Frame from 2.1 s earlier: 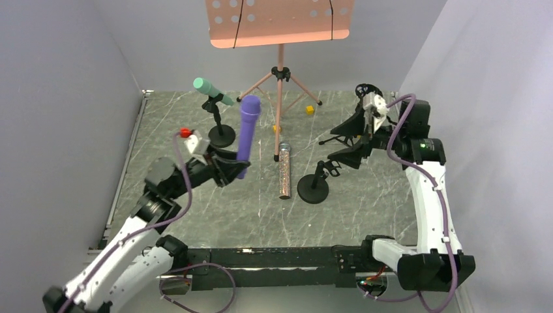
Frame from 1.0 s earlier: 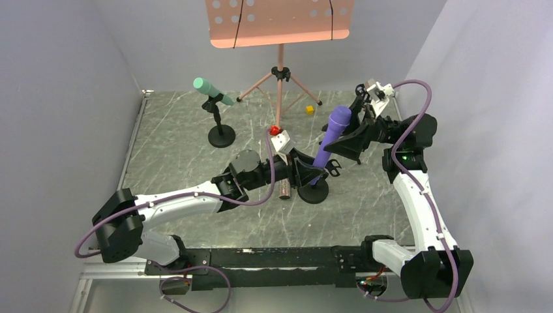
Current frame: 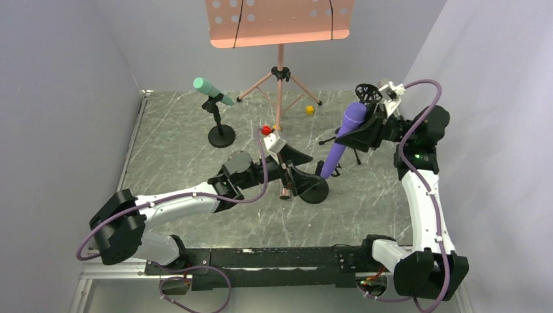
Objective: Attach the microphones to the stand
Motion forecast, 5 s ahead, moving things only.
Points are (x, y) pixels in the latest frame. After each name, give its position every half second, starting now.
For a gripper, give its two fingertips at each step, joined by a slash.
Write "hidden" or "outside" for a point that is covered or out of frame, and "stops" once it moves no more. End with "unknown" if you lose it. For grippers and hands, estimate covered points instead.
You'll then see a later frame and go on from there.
purple microphone: (345, 137) (356, 132) (355, 136) (353, 138) (331, 132) (291, 118) (270, 116) (276, 115) (288, 113) (286, 117) (285, 124)
robot's left gripper: (312, 158)/(322, 178) (296, 161)/(301, 183) (331, 134)/(335, 160) (350, 154)/(354, 167) (332, 155)/(335, 162) (312, 139)/(315, 147) (282, 133)/(286, 142) (300, 135)/(304, 142) (311, 132)/(315, 139) (285, 113)/(295, 132) (293, 117)/(300, 134)
robot's right gripper: (335, 138)/(335, 130) (357, 124)/(358, 117) (347, 135)/(347, 129) (346, 138)/(346, 132) (345, 148)/(345, 128) (340, 144)/(337, 128) (308, 123)/(309, 101) (295, 162)/(293, 139) (294, 157)/(293, 151) (295, 162)/(293, 154) (296, 167)/(294, 159)

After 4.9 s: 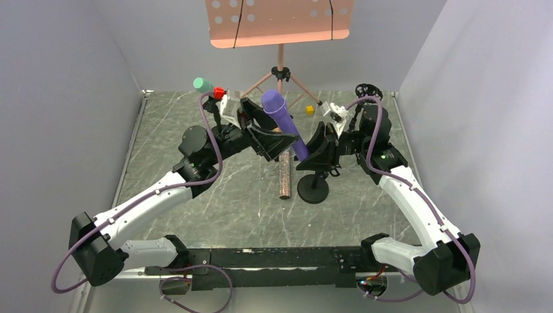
purple microphone: (285, 123) (283, 131) (280, 137) (288, 140) (303, 132) (314, 126) (319, 127) (321, 131) (321, 135) (322, 142) (324, 151)
robot's left gripper: (292, 117)/(299, 135) (295, 121)/(298, 129) (290, 131)/(293, 139) (297, 133)/(300, 141) (312, 125)/(315, 132) (325, 120)/(328, 127) (329, 120)/(332, 126) (331, 123)/(334, 128) (328, 128)/(331, 134) (329, 137)/(332, 143) (332, 146)/(334, 152)
robot's right gripper: (296, 166)/(294, 158) (297, 171)/(295, 161) (332, 164)/(340, 142) (342, 161)/(342, 161) (336, 168)/(336, 168) (334, 168)/(334, 167) (333, 171)/(335, 165) (333, 172)/(335, 165) (333, 172)/(335, 165) (335, 175)/(338, 165) (347, 178)/(352, 168)

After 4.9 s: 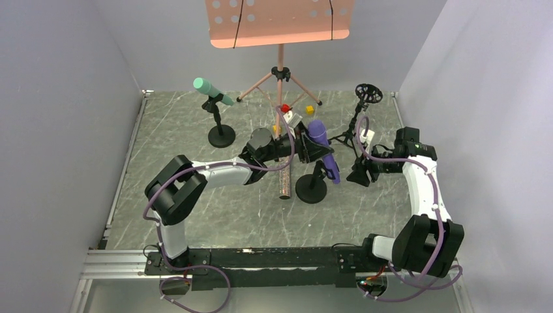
purple microphone: (324, 150) (327, 163) (329, 165) (329, 165) (329, 165) (329, 165) (329, 165) (329, 165) (329, 165) (313, 163) (269, 152)
black round-base microphone stand: (314, 183) (314, 183) (314, 183) (314, 183) (314, 183) (314, 183) (314, 183) (314, 183) (314, 184) (301, 185) (266, 180)
robot's left gripper: (331, 145)/(334, 151) (333, 160)/(335, 167) (333, 159)/(339, 173) (324, 164)/(333, 179) (312, 160)/(321, 180) (303, 161)/(312, 182) (313, 161)/(313, 185) (320, 164)/(319, 177) (324, 168)/(323, 175) (313, 178)/(313, 182) (277, 167)/(278, 172)

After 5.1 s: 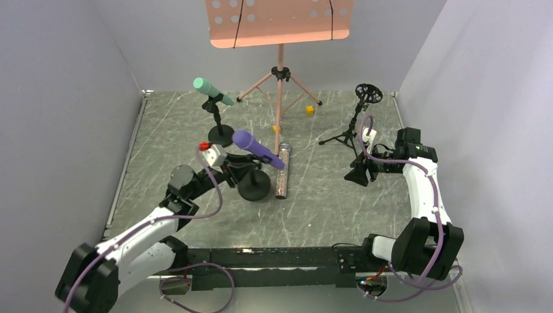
purple microphone: (257, 149) (185, 126) (167, 104) (170, 107) stops
black round-base microphone stand: (256, 179) (197, 161) (181, 141) stops
robot's left gripper: (253, 158)/(256, 162) (181, 146)/(187, 145) (168, 115)/(173, 114) (159, 117)/(183, 112) (152, 131)/(178, 125) (185, 155)/(208, 159) (190, 157)/(212, 162) stops
robot's right gripper: (345, 177)/(350, 165) (345, 177)/(350, 165) (345, 177)/(350, 165) (345, 177)/(350, 165) (344, 176)/(350, 164) (354, 146)/(364, 136) (372, 97)/(392, 100) (368, 100)/(377, 113) (368, 96)/(371, 108) (368, 96)/(368, 101) (364, 99)/(364, 100)

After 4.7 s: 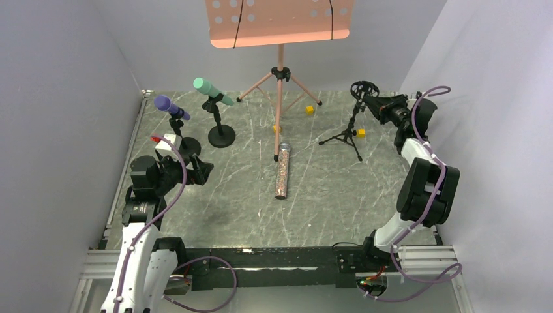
glittery microphone with silver head: (283, 170) (283, 170) (283, 170) (283, 170) (283, 170) (283, 170) (283, 170) (280, 172) (266, 175) (267, 164) (297, 138)
black tripod stand with ring shock mount: (353, 119) (341, 127) (318, 154) stops
robot's left gripper: (190, 160)/(212, 164) (190, 160)/(212, 164) (194, 159)/(215, 165) (209, 160)/(226, 166) (246, 178)/(264, 184) (260, 174)/(280, 179) (274, 178)/(292, 183) (280, 182)/(285, 184) (257, 187)/(265, 190) (255, 181)/(262, 186) (290, 157)/(295, 165)
robot's right gripper: (366, 98)/(366, 99) (357, 102)/(357, 103) (322, 135)/(322, 136) (323, 140)/(323, 145) (337, 137)/(340, 143) (343, 142)/(346, 143) (349, 153)/(353, 149) (349, 154)/(353, 148) (349, 157)/(354, 149) (350, 158)/(361, 141) (333, 161)/(334, 138)

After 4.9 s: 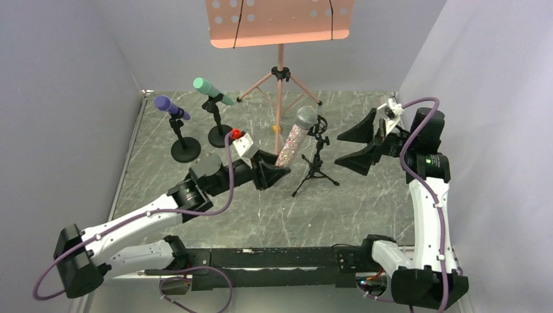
glittery microphone with silver head: (295, 138) (317, 133) (331, 130) (328, 126) (327, 108) (324, 88) (322, 88) (318, 91) stops
robot's left gripper: (285, 160)/(290, 169) (312, 150)/(316, 159) (318, 152)/(321, 160) (318, 152)/(322, 160) (273, 141)/(285, 159) (218, 165)/(238, 181) (214, 169)/(234, 184) stops
robot's right gripper: (336, 159)/(338, 137) (327, 162)/(328, 140) (327, 139)/(328, 120) (326, 124)/(326, 118) (328, 95)/(329, 87) (319, 79)/(324, 73) (319, 79)/(324, 72) (311, 85)/(316, 78) (305, 91)/(311, 83) (309, 87)/(316, 82) (309, 85)/(317, 81)

